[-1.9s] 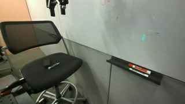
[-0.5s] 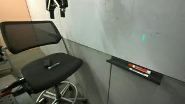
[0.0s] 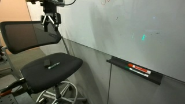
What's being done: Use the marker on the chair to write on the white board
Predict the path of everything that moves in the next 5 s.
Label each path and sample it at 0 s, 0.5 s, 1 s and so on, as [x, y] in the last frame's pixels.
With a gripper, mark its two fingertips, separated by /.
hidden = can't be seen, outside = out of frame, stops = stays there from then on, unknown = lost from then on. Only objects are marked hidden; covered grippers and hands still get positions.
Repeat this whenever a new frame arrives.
white marker with green print: [54, 66] [54, 66] [54, 66] [54, 66] [54, 66] [54, 66] [54, 66] [54, 66] [54, 66] [55, 66] [56, 61]
gripper: [56, 31]/[47, 32] [56, 41]/[48, 42] [58, 49]/[50, 49] [58, 54]/[50, 55] [56, 59]/[48, 60] [58, 63]/[50, 63] [61, 64]/[54, 65] [59, 65]/[53, 66] [57, 67]/[54, 67] [56, 67]/[54, 67] [57, 62]/[55, 62]

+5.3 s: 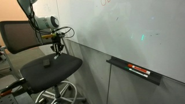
white marker with green print: [58, 55] [63, 44] [69, 35] [75, 27] [79, 19] [81, 20] [82, 21] [82, 22] [83, 20] stops
gripper: [60, 55]/[58, 56] [64, 43]/[63, 43] [71, 34]/[69, 35] [78, 26]/[76, 27] [81, 18]/[80, 19] [83, 18]/[82, 20] [84, 20]/[82, 22] [84, 21]/[83, 22] [85, 19]/[83, 20] [85, 19]/[83, 21] [85, 16]/[83, 17]

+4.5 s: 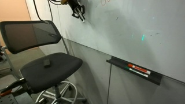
white marker with green print: [83, 20] [82, 21] [82, 21] [81, 22] [81, 24] [80, 23] [76, 25] [73, 26] [71, 29] [73, 31] [77, 29]
gripper: [85, 19]/[83, 21] [85, 16]/[83, 18] [85, 17]/[83, 18] [84, 22]/[82, 23] [84, 23]/[82, 24] [82, 22]/[80, 24] [78, 25]/[76, 26] [74, 26]/[72, 27] [73, 28]/[71, 29] [74, 31]/[72, 31] [79, 28]/[77, 29]

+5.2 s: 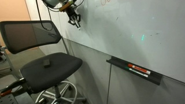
white marker with green print: [79, 28] [79, 27] [80, 27] [81, 27] [82, 27] [83, 25] [85, 24] [85, 24] [83, 27] [81, 27] [82, 26]
gripper: [80, 27]/[79, 28] [82, 26]/[80, 27] [82, 26]/[81, 27] [82, 26]/[81, 28] [84, 26]/[82, 27] [85, 25]/[84, 26] [87, 22]/[85, 24] [87, 23]/[85, 25] [85, 27]/[84, 28] [82, 26]/[81, 27] [84, 25]/[82, 27]

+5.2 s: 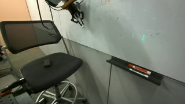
white marker with green print: [82, 25] [83, 21] [83, 18] [83, 18] [83, 20] [82, 22] [75, 22] [63, 30] [55, 35] [51, 35] [50, 36]
gripper: [84, 24]/[82, 26] [84, 20]/[83, 21] [85, 17]/[84, 18] [85, 17]/[84, 18] [85, 19]/[83, 20] [84, 21]/[82, 22] [77, 20]/[75, 21] [64, 29]/[62, 30] [59, 34]/[56, 34] [53, 35]/[50, 35] [54, 35]/[51, 35]

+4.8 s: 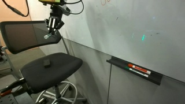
white marker with green print: [50, 35] [49, 37] [43, 41] [39, 46] [43, 51] [52, 57] [56, 58] [54, 57] [54, 59] [55, 61] [55, 63]
gripper: [53, 35]/[50, 35] [54, 35]/[51, 35] [46, 39]/[43, 38] [42, 46]/[39, 46] [45, 50]/[42, 50] [54, 56]/[52, 57] [57, 58]/[55, 58] [55, 56]/[53, 57] stops

